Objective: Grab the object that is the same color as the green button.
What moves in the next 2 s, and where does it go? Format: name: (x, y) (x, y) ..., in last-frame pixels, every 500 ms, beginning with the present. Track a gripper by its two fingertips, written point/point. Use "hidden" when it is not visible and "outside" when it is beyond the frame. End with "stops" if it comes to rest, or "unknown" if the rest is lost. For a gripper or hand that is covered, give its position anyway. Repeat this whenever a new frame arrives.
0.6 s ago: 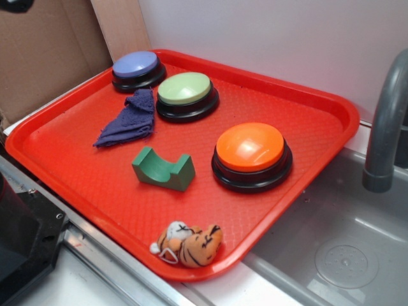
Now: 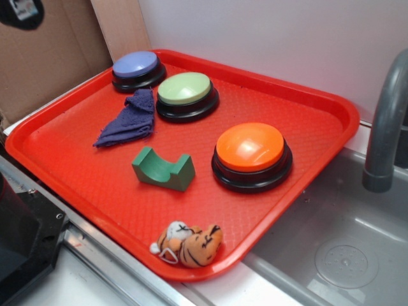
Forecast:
robot's right gripper: (3, 16)/(34, 26) (91, 51)/(104, 73) (164, 94)/(153, 133) (193, 139)/(174, 179) (197, 156)/(181, 194)

